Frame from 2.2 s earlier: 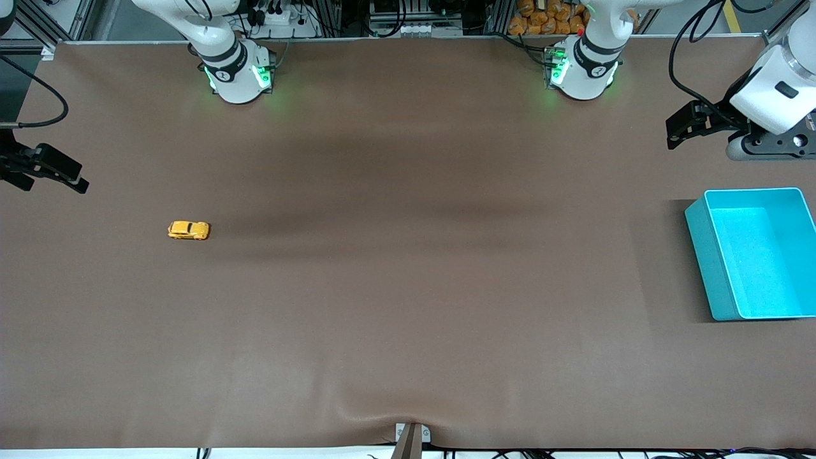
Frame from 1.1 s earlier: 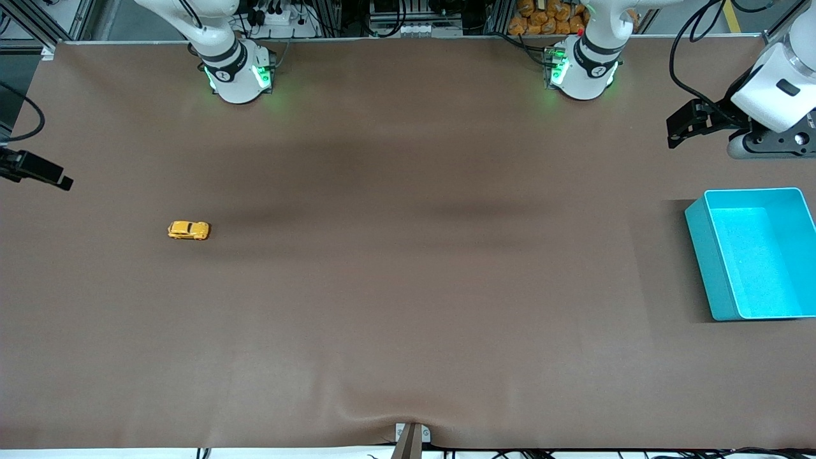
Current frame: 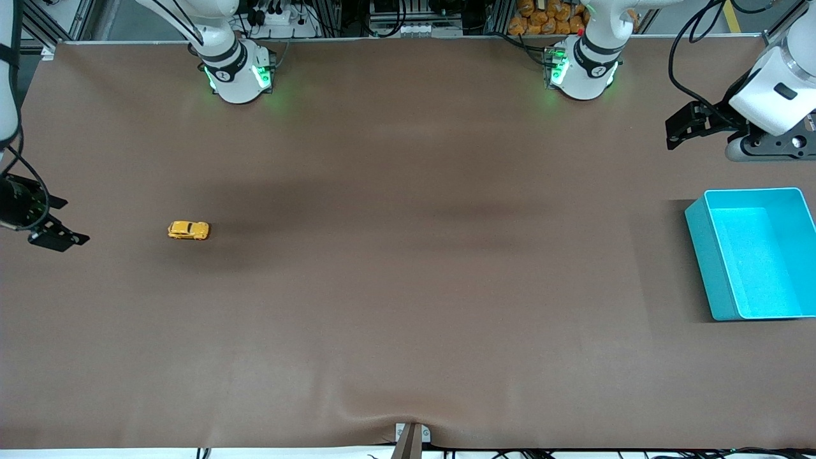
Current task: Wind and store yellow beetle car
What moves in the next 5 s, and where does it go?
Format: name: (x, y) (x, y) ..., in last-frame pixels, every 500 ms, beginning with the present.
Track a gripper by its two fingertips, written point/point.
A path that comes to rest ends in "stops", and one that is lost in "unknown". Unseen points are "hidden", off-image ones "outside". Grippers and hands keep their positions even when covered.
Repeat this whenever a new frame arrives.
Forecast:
robot's right gripper: (66, 207)/(86, 240) (95, 226)/(97, 266) (123, 235)/(116, 273) (173, 233)/(165, 267) (174, 224)/(167, 256) (170, 218)/(160, 249) (181, 217)/(172, 248) (186, 217)/(177, 247) (188, 220)/(181, 243) stops

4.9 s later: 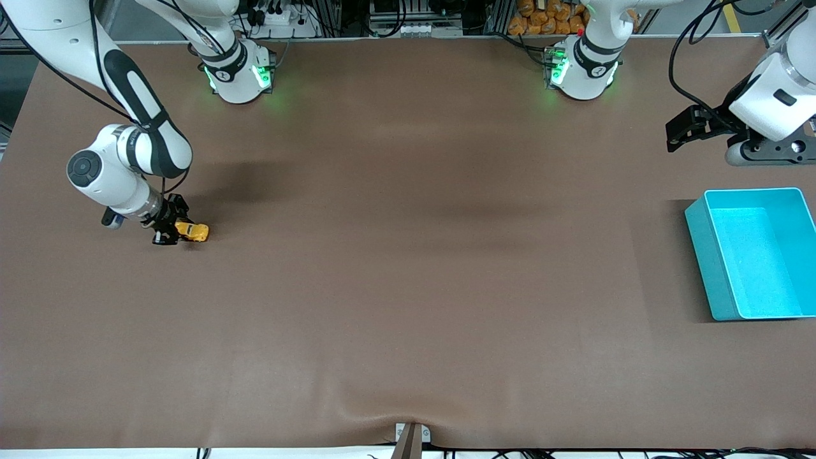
yellow beetle toy car: (190, 231) (189, 231) (179, 230) (160, 229) (144, 228) (135, 227) (131, 226) (126, 223) (150, 224) (264, 230) (454, 230)
robot's right gripper: (190, 224)/(185, 238) (190, 224)/(186, 238) (179, 223)/(175, 238) (160, 223)/(156, 236) (143, 222)/(138, 235) (131, 221)/(127, 235) (129, 221)/(125, 235) (122, 219)/(118, 234) (109, 189)/(105, 220) (78, 182)/(74, 217) (81, 199)/(85, 236)

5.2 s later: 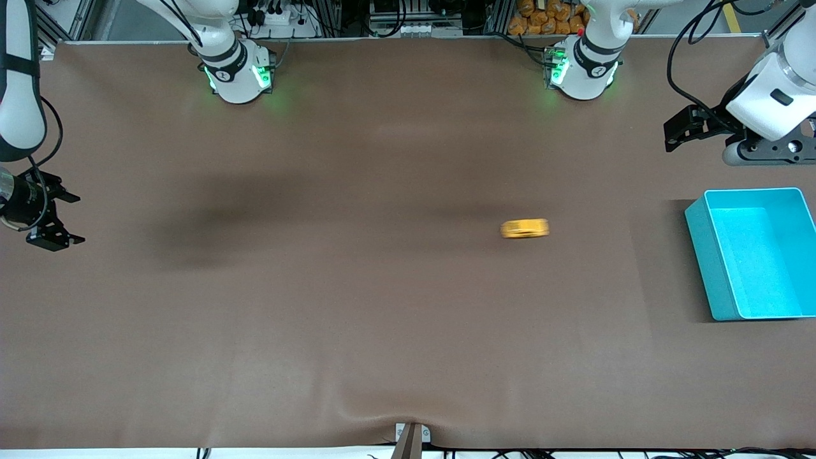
yellow beetle toy car: (525, 228) (585, 223) (645, 218) (664, 217) stops
robot's left gripper: (670, 146)/(725, 146) (671, 146)/(726, 146) (670, 147)/(725, 147) (660, 163)/(711, 156) (678, 187)/(719, 166) (673, 214)/(697, 182) (681, 218)/(692, 186) (694, 226)/(690, 194) (680, 232)/(676, 200) (668, 234)/(664, 203) (661, 234)/(658, 205)
robot's right gripper: (77, 202)/(82, 239) (88, 209)/(96, 246) (78, 222)/(85, 260) (80, 225)/(97, 259) (42, 189)/(83, 206) (34, 171)/(84, 178) (35, 168)/(88, 172) (56, 172)/(109, 173) (53, 173)/(105, 174) stops

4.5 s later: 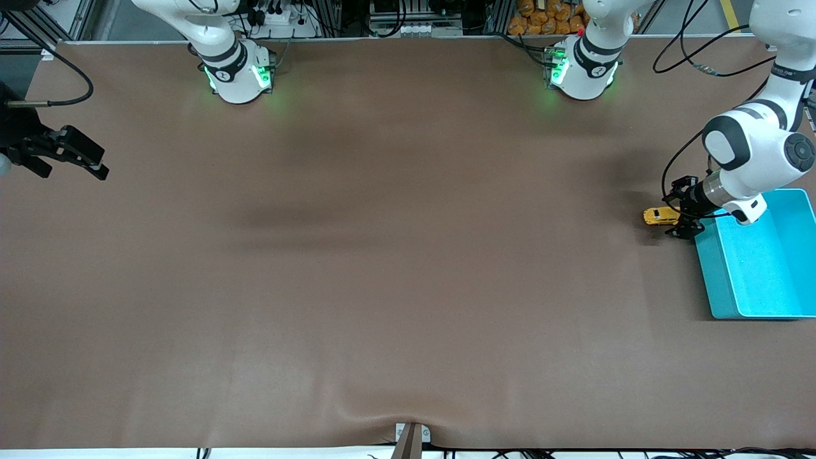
yellow beetle toy car: (664, 217) (664, 217) (665, 218) (658, 222) (661, 226) (703, 235) (740, 244) (771, 254) (770, 259) (764, 264) (759, 264)
robot's left gripper: (668, 234)/(664, 203) (661, 234)/(657, 205) (658, 230)/(656, 214) (652, 232)/(651, 216) (649, 234)/(650, 217) (681, 242)/(687, 225) (723, 251)/(736, 238) (751, 252)/(769, 244) (754, 253)/(773, 248) (746, 261)/(764, 257) (743, 259)/(762, 258)

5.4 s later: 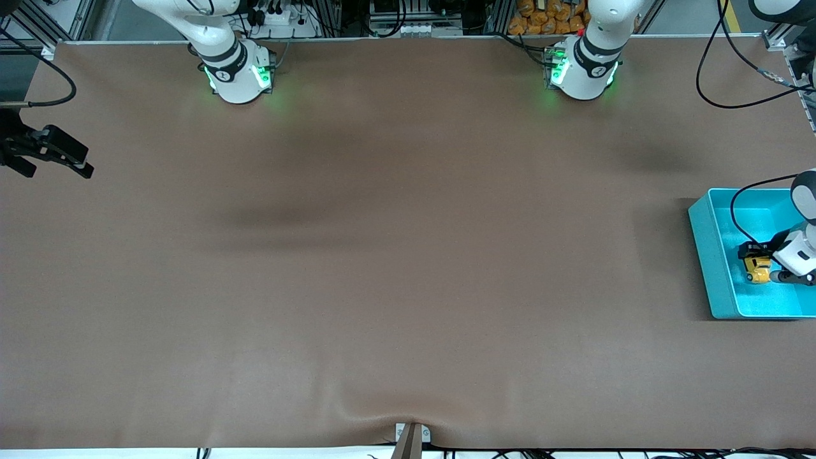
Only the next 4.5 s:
robot's left gripper: (741, 258)/(760, 259) (745, 262)/(782, 265) (768, 253)/outside (756, 224)/(806, 228) (728, 193)/(781, 195) (704, 172)/(756, 170) (708, 159)/(761, 158) (706, 155)/(760, 155) (683, 152)/(737, 155) (690, 154)/(744, 155)

